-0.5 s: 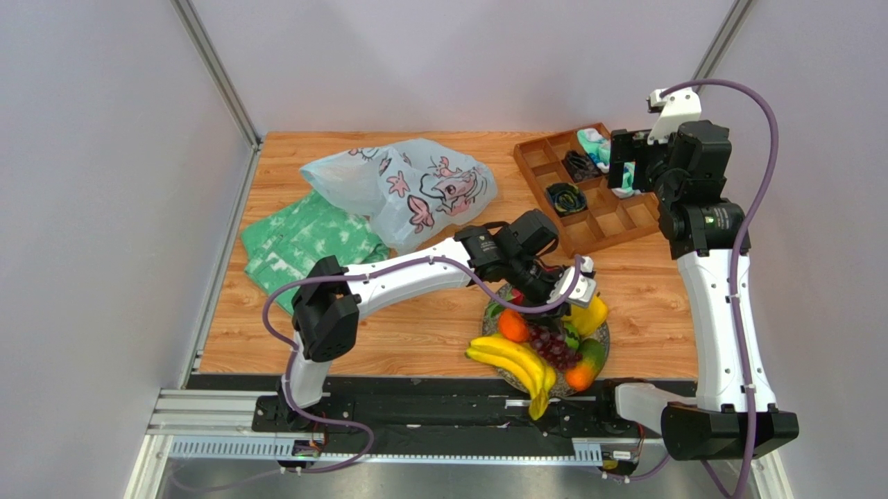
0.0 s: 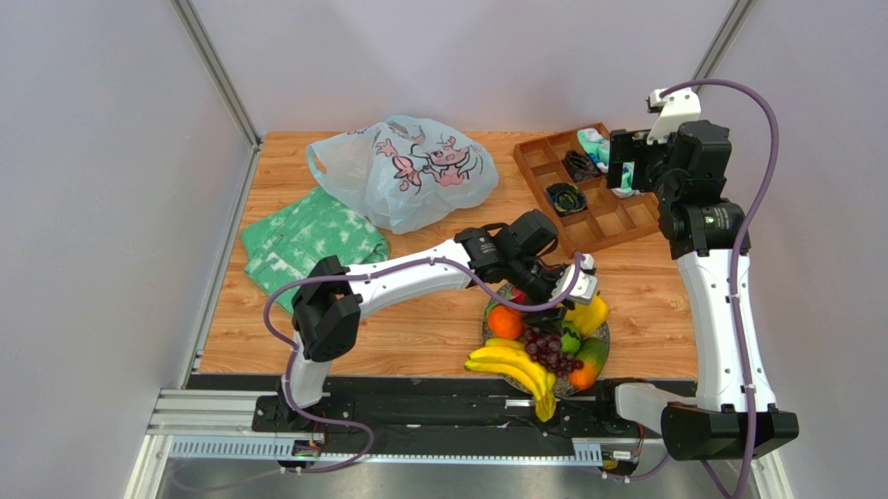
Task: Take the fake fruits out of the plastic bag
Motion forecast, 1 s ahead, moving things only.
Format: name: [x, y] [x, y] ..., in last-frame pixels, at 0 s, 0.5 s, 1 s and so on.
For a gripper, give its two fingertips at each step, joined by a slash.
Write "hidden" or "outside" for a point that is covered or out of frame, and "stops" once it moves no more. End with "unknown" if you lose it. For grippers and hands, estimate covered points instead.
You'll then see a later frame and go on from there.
robot's left gripper: [574, 312]/[564, 336] [551, 234]/[548, 279] [365, 170]/[398, 197]
robot's right gripper: [614, 161]/[667, 156] [602, 160]/[652, 152] [603, 199]/[654, 196]

